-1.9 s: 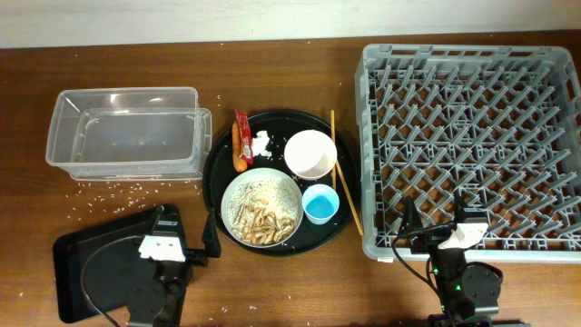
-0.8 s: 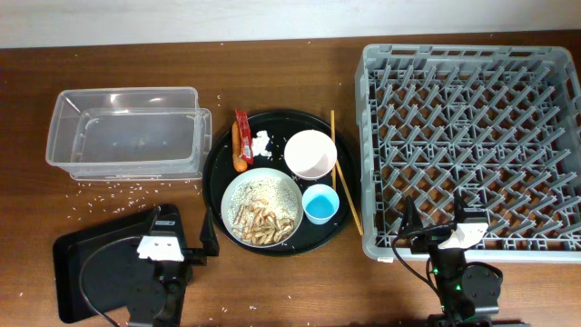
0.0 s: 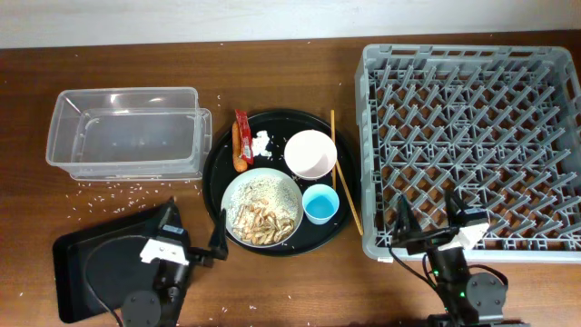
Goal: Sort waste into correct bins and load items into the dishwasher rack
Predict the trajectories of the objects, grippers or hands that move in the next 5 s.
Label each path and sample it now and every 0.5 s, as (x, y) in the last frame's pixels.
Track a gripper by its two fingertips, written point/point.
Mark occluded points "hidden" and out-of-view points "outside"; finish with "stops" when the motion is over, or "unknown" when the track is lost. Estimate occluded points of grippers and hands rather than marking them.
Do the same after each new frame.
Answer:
blue cup: (320, 203) (320, 203) (320, 203) (318, 176) (315, 139) (372, 133) (461, 161) (499, 198) (498, 199) (498, 199) hidden
small pink bowl: (310, 154) (310, 154) (310, 154) (310, 154) (310, 154) (310, 154) (310, 154) (310, 154) (310, 154) (314, 144) (438, 129)
wooden chopstick: (346, 189) (346, 189) (346, 189) (346, 189) (346, 189) (346, 189) (346, 189) (346, 189) (346, 189) (340, 192) (318, 198)
left gripper: (172, 197)/(224, 210) (238, 169)/(254, 187) (295, 167)/(287, 186) (311, 158)/(305, 175) (296, 118)/(293, 135) (306, 129)/(303, 141) (316, 135)/(315, 141) (308, 134)/(307, 141) (227, 138)/(230, 172) (184, 140)/(191, 189) (184, 140)/(191, 189)
right gripper: (400, 195)/(450, 189) (398, 191)/(416, 166) (399, 190)/(399, 153) (397, 191)/(397, 156) (370, 172)/(375, 140) (390, 153)/(404, 128) (463, 179)/(466, 159) (470, 168)/(464, 148) (371, 154)/(377, 147) (328, 145)/(341, 144) (443, 125)/(453, 118)

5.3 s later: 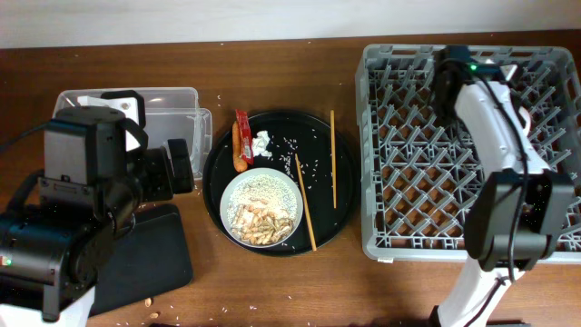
small pink bowl: (513, 120) (467, 119) (456, 122) (456, 122) (456, 122) hidden hidden (456, 122) stops
wooden chopstick: (333, 159) (333, 159) (333, 159) (360, 145) (385, 133) (381, 138) stops
wooden chopstick: (305, 203) (305, 203) (305, 203) (303, 203) (302, 203) (330, 183) (370, 159) (380, 176) (383, 180) stops
crumpled white tissue: (261, 144) (261, 144) (261, 144) (261, 144) (261, 144) (261, 144) (261, 144) (261, 144) (261, 144) (264, 142) (228, 134)
left gripper: (184, 140)/(191, 189) (184, 140)/(191, 189) (184, 140)/(191, 189) (184, 140)/(191, 189) (184, 140)/(191, 189) (184, 140)/(191, 189) (184, 140)/(191, 189) (184, 140)/(191, 189) (223, 128)/(237, 156) (259, 140)/(274, 144) (251, 141)/(266, 145)
right gripper: (513, 113)/(519, 102) (430, 136)/(442, 128) (327, 166)/(341, 166) (357, 150)/(364, 150) (332, 161)/(342, 161) (324, 159)/(335, 159) (362, 130)/(370, 131) (347, 142)/(362, 144) (419, 158)/(420, 124) (414, 160)/(417, 125) (414, 160)/(417, 125)

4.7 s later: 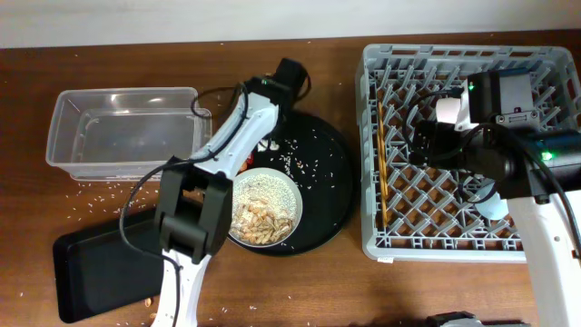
crumpled white tissue: (266, 141) (202, 130) (179, 126) (180, 126) (180, 126) (178, 127) hidden (178, 127) stops
red wrapper: (244, 136) (244, 136) (246, 137) (237, 136) (177, 133) (166, 140) stops
carrot: (238, 147) (238, 147) (241, 147) (244, 147) (245, 147) (244, 149) (190, 138) (128, 254) (139, 210) (141, 202) (141, 202)
black rectangular tray: (123, 263) (123, 263) (123, 263) (123, 263) (123, 263) (123, 263) (123, 263) (123, 263) (121, 241) stops
left gripper: (261, 140)/(272, 143) (243, 142)/(262, 146) (239, 148)/(256, 151) (232, 141)/(244, 143) (167, 117)/(188, 114) (225, 152)/(244, 155) (182, 148)/(199, 149) (139, 243)/(130, 267) (130, 205)/(125, 228) (273, 195)/(261, 218) (298, 202)/(293, 215)

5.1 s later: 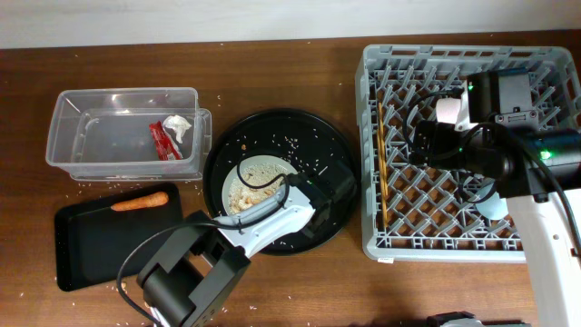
pale grey plate: (262, 194) (223, 209) (177, 226) (161, 215) (190, 163) (218, 111) (320, 140) (375, 155) stops
rice and peanut shell scraps: (261, 200) (219, 217) (171, 237) (143, 248) stops
left gripper: (296, 204)/(292, 214) (255, 207)/(251, 217) (207, 209)/(204, 220) (185, 198)/(183, 208) (202, 165)/(201, 173) (219, 133)/(219, 139) (319, 135)/(319, 141) (291, 147)/(299, 162) (143, 168)/(167, 201) (108, 183)/(140, 226) (101, 186)/(134, 231)
right gripper: (414, 160)/(417, 125) (414, 160)/(417, 125) (414, 160)/(417, 125) (414, 160)/(417, 125) (414, 160)/(417, 125) (414, 160)/(417, 125) (414, 160)/(417, 125) (414, 160)/(417, 125) (422, 159)/(435, 129) (465, 154)/(528, 149) (419, 190)/(475, 183)

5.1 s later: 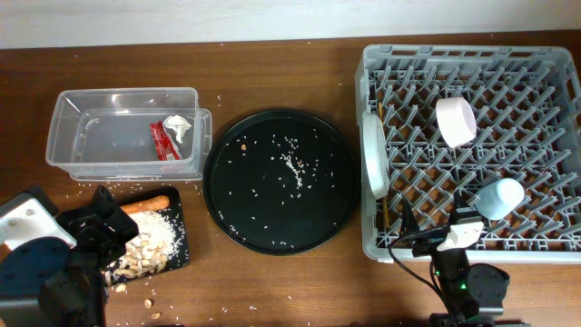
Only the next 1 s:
left gripper: (101, 186)/(134, 231) (112, 192)/(150, 222) (139, 208)/(189, 202)

